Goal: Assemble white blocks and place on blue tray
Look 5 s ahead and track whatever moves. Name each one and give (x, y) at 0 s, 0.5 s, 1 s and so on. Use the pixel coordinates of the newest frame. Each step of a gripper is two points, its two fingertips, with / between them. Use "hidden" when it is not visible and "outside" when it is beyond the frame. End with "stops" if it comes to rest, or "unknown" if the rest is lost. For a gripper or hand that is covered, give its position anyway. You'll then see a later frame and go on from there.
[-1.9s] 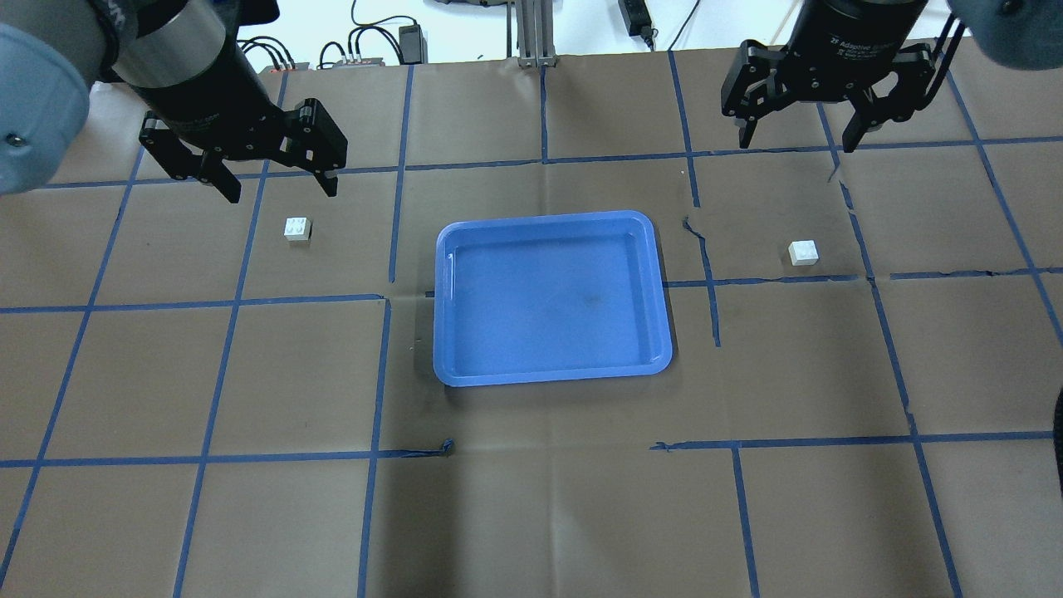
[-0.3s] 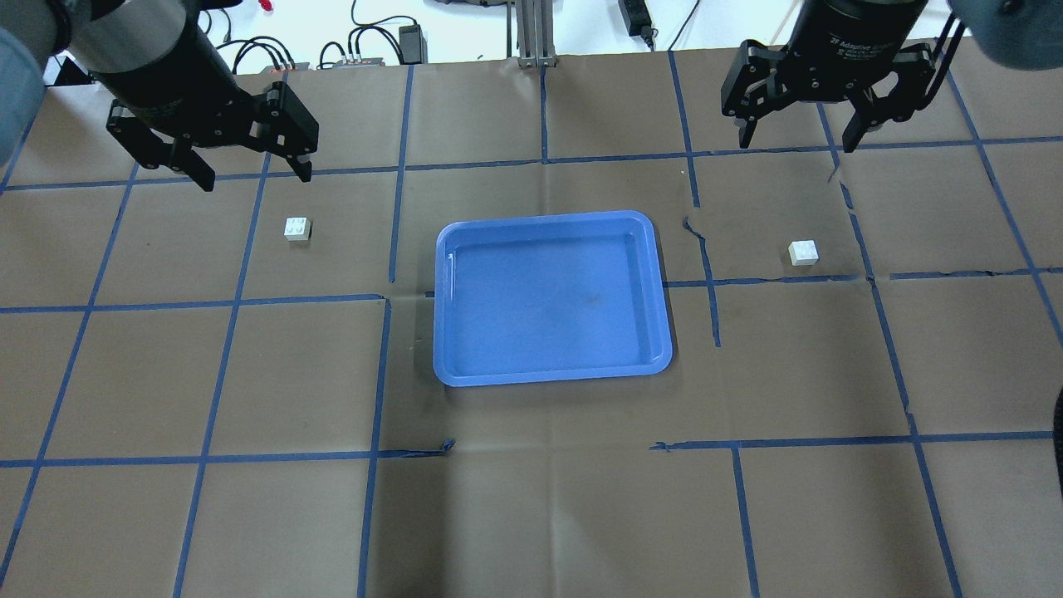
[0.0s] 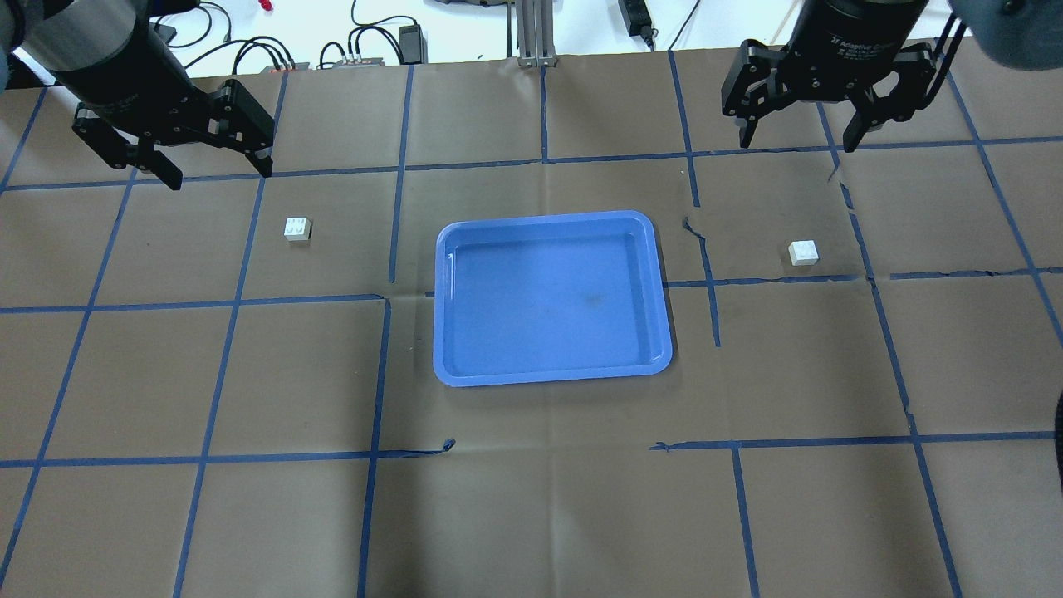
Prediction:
white block: (297, 229) (297, 229) (297, 229) (297, 229) (297, 229) (296, 224) hidden (473, 238) (501, 257) (534, 289) (552, 314)
robot's left gripper: (185, 183)/(267, 171) (228, 179)/(292, 171) (255, 212)/(310, 208) (268, 218)/(318, 217) (279, 229)/(313, 229) (287, 225)/(306, 227) (330, 203)/(345, 214) (429, 218)/(433, 237) (507, 252)/(506, 272) (539, 294)/(537, 314) (551, 302)/(549, 324)
robot's right gripper: (747, 142)/(842, 146) (752, 142)/(845, 139) (782, 144)/(867, 123) (817, 151)/(885, 111) (857, 158)/(903, 107) (920, 172)/(924, 112) (905, 183)/(883, 128) (883, 190)/(858, 138) (864, 220)/(844, 170) (838, 246)/(822, 195) (824, 260)/(807, 209)

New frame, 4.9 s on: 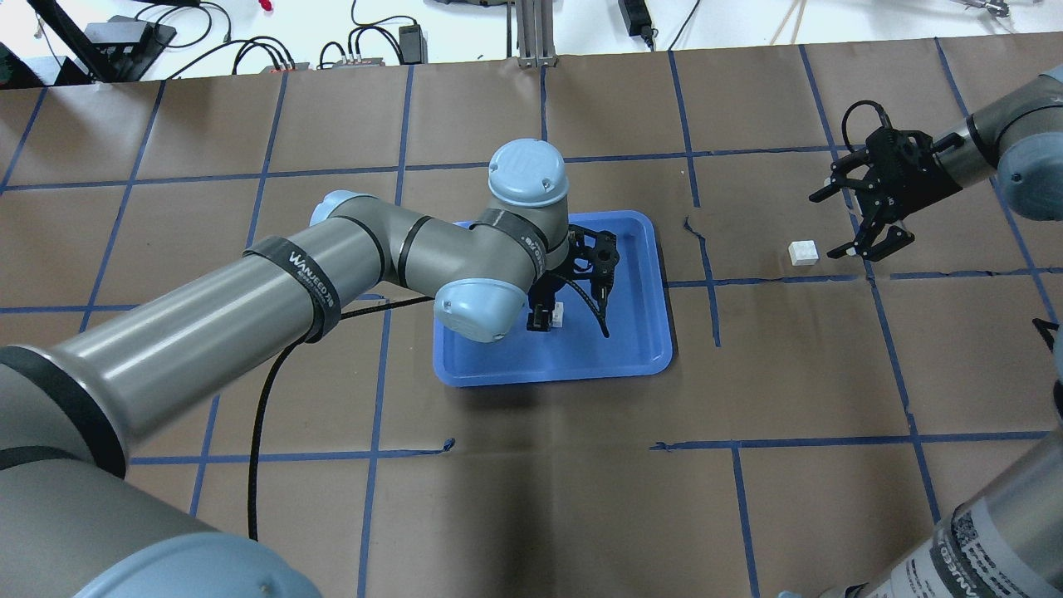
white block: (804, 252) (804, 252) (804, 252) (801, 250) (801, 239) (804, 223) (713, 225) (653, 242) (607, 266) (589, 292) (586, 306)
robot's left gripper: (549, 302)/(547, 323) (550, 271)/(548, 323) (493, 220)/(500, 280) (388, 201)/(417, 265) (279, 209)/(352, 244) (237, 213)/(326, 217) (229, 207)/(320, 207) stops
robot's right gripper: (826, 257)/(810, 206) (820, 267)/(804, 217) (818, 269)/(803, 223) (811, 260)/(802, 232) (814, 247)/(807, 227) (801, 225)/(795, 204) (721, 233)/(717, 211) (641, 255)/(641, 234) (602, 286)/(604, 265) (592, 307)/(594, 286) (592, 315)/(594, 294)

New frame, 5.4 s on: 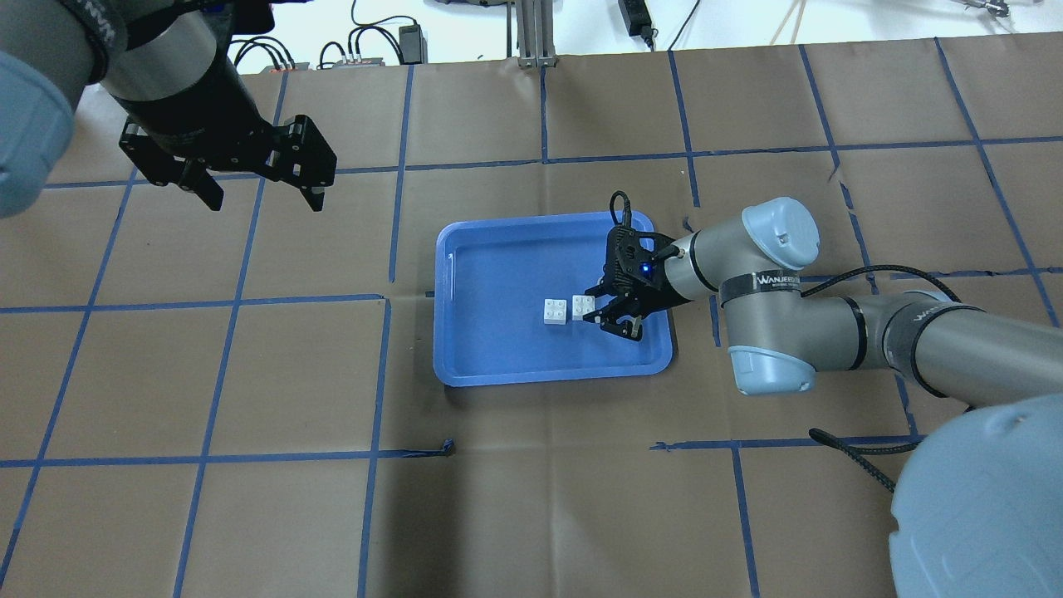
robot's left gripper: (225, 203)/(316, 202) (224, 201)/(315, 199) (226, 201)/(316, 197) (223, 200)/(313, 196) (222, 200)/(312, 196) (223, 194)/(313, 190) (220, 194)/(311, 190) (219, 194)/(310, 190) (213, 193)/(305, 188) (201, 192)/(293, 186) (190, 190)/(283, 182)
robot's right gripper: (588, 317)/(590, 296) (583, 320)/(585, 299) (583, 321)/(584, 300) (583, 321)/(584, 300) (583, 321)/(584, 301) (582, 320)/(584, 299) (581, 323)/(585, 294) (582, 326)/(587, 288) (600, 305)/(610, 250) (642, 279)/(666, 228) (683, 238)/(734, 200)

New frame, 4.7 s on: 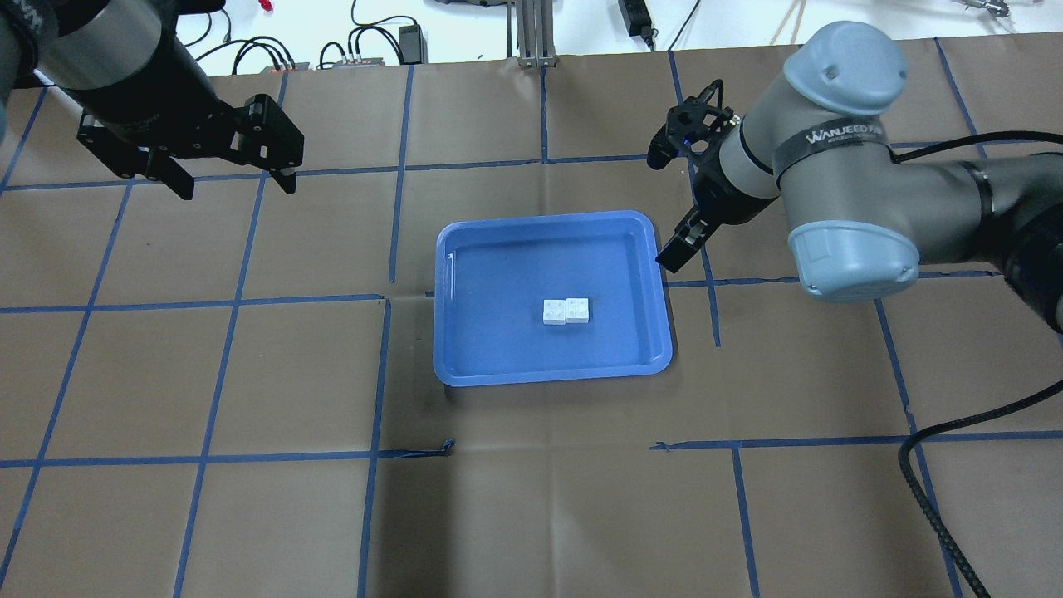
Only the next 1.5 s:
robot's right gripper: (662, 263)/(698, 216) (700, 215)/(763, 186) (741, 173)/(826, 166) (750, 165)/(841, 162)

